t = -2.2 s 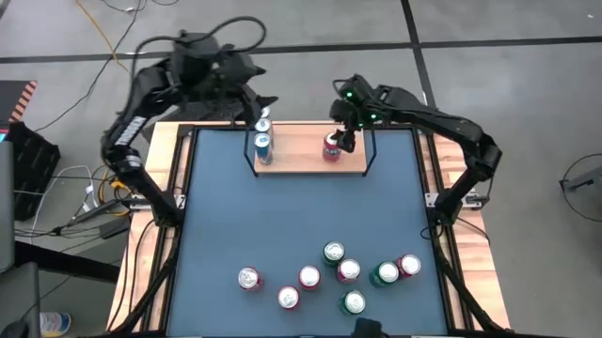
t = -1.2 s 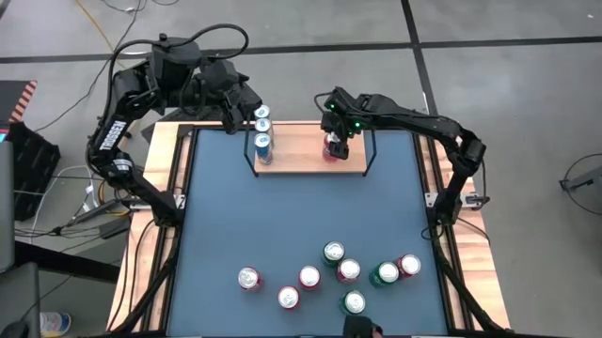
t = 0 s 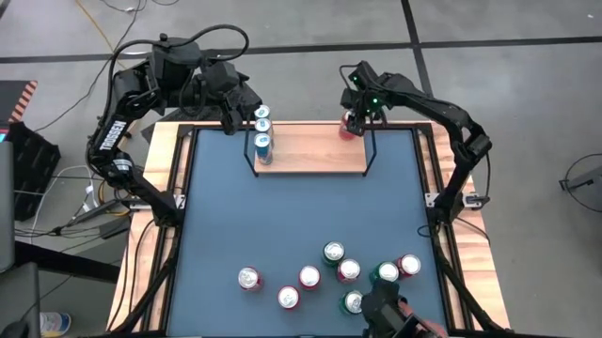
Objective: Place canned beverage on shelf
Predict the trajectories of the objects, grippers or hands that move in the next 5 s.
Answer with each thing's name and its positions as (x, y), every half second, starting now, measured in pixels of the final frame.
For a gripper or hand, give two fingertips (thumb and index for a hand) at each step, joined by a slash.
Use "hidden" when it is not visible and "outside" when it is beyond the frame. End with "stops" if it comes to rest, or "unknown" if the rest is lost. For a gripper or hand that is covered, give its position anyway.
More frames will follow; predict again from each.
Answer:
human hand: (388, 322)/(400, 302) (389, 319)/(400, 298) (390, 318)/(401, 297) (391, 317)/(402, 296) (390, 317)/(402, 296) (390, 317)/(402, 295) (389, 317)/(402, 294) (387, 317)/(401, 292) (385, 318)/(399, 294) (389, 318)/(402, 294) (404, 315)/(419, 291)
robot's right gripper: (346, 123)/(350, 112) (348, 123)/(351, 111) (350, 124)/(353, 111) (350, 124)/(354, 110) (351, 125)/(354, 111) (350, 121)/(353, 107) (350, 123)/(353, 108) (351, 122)/(353, 107) (346, 122)/(349, 106) (347, 114)/(350, 98) (358, 115)/(361, 100)

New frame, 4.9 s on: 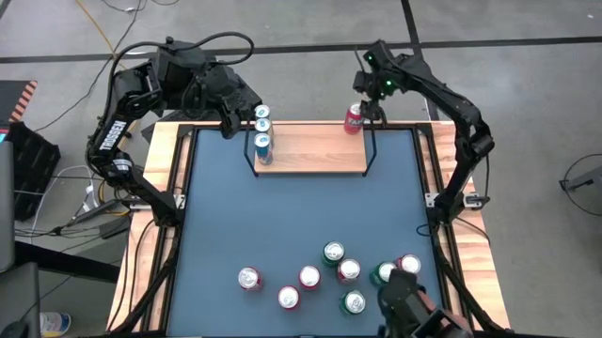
robot's left gripper: (246, 86)/(256, 112) (276, 113)/(280, 137) (295, 164)/(293, 188) (289, 200)/(296, 227) (312, 258)/(307, 288) (324, 264)/(316, 290) (321, 260)/(313, 285) (317, 262)/(311, 288) (316, 266)/(310, 291) (315, 270)/(310, 289) (311, 271)/(307, 288)
robot's right gripper: (358, 109)/(362, 94) (366, 145)/(368, 128) (392, 189)/(393, 169) (390, 206)/(392, 186) (388, 217)/(389, 197) (390, 224)/(391, 203) (390, 222)/(390, 201) stops

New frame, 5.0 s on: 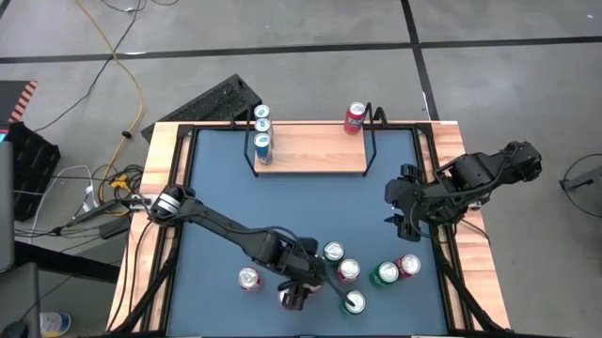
red soda can: (311, 279) (313, 256) (320, 212) (328, 163) (326, 141) (330, 136) (331, 140) (331, 143) (331, 145) stops
robot's left gripper: (311, 271)/(307, 288) (314, 252)/(311, 269) (323, 200)/(323, 216) (327, 146)/(331, 160) (323, 124)/(326, 137) (327, 119)/(330, 132) (337, 125)/(339, 138) (333, 130)/(334, 143) (334, 133)/(335, 147) (336, 133)/(336, 150) (329, 123)/(329, 143)
robot's right gripper: (386, 220)/(388, 199) (384, 218)/(386, 197) (392, 195)/(396, 174) (390, 178)/(397, 158) (386, 157)/(396, 140) (383, 147)/(395, 131) (383, 147)/(395, 132) (383, 147)/(395, 132) (383, 147)/(395, 132) (383, 148)/(395, 132) (374, 139)/(386, 122)

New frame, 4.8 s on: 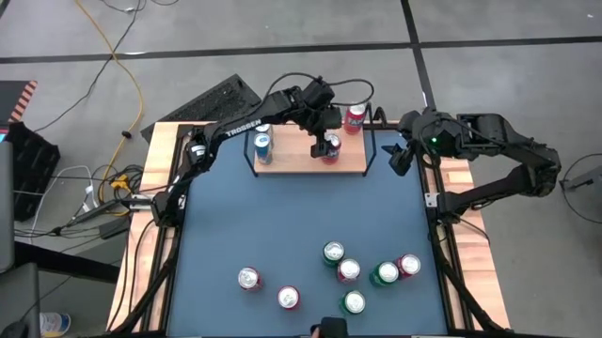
human hand: (313, 336)/(317, 329) outside outside outside outside outside (367, 336)/(373, 331) stops
robot's left gripper: (336, 129)/(336, 148) (304, 105)/(306, 127) (253, 93)/(258, 118) (242, 99)/(247, 124) stops
robot's right gripper: (383, 146)/(394, 130) (349, 141)/(356, 123) (326, 150)/(329, 134) (325, 146)/(329, 131) (323, 139)/(328, 125) (323, 140)/(328, 126) (324, 140)/(329, 126) (321, 145)/(325, 131) (322, 136)/(327, 121) (324, 142)/(329, 127) (323, 144)/(329, 126)

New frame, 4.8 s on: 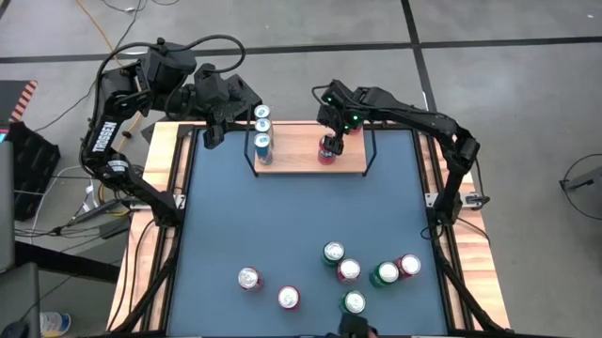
red soda can: (327, 150) (327, 150) (327, 150) (327, 150) (327, 151) (329, 150) (345, 140) (350, 137) stops
human hand: (366, 336)/(371, 332) outside outside outside outside outside (379, 334)/(391, 321) (383, 334)/(395, 319) (389, 335)/(401, 321) (392, 334)/(404, 319) (393, 332)/(405, 316)
robot's right gripper: (323, 145)/(328, 127) (322, 146)/(329, 128) (325, 145)/(331, 128) (323, 142)/(330, 125) (321, 151)/(328, 134) (325, 150)/(330, 137) (342, 142)/(344, 129) (350, 138)/(351, 126) (349, 137)/(349, 125) (351, 137)/(352, 124) (354, 137)/(355, 123)

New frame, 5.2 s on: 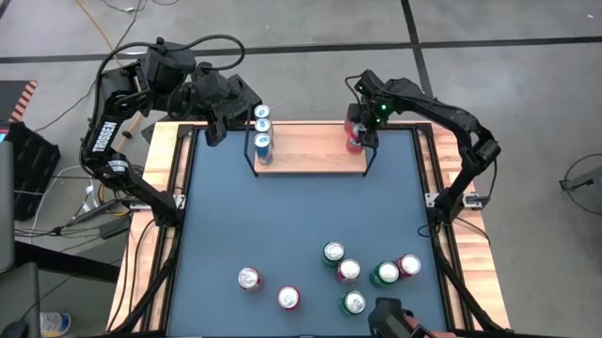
robot's left gripper: (240, 97)/(246, 121) (240, 96)/(246, 121) (240, 96)/(246, 121) (240, 97)/(246, 121) (240, 97)/(246, 121) (238, 95)/(245, 120) (238, 95)/(245, 119) (238, 94)/(245, 119) (238, 94)/(245, 118) (240, 95)/(248, 119) (248, 118)/(249, 142)
robot's right gripper: (355, 140)/(356, 127) (355, 139)/(355, 126) (355, 142)/(355, 124) (353, 142)/(353, 124) (347, 137)/(346, 117) (356, 151)/(356, 150) (357, 146)/(357, 146) (356, 140)/(356, 140) (361, 142)/(361, 142) (377, 180)/(378, 173) (374, 218)/(380, 203)

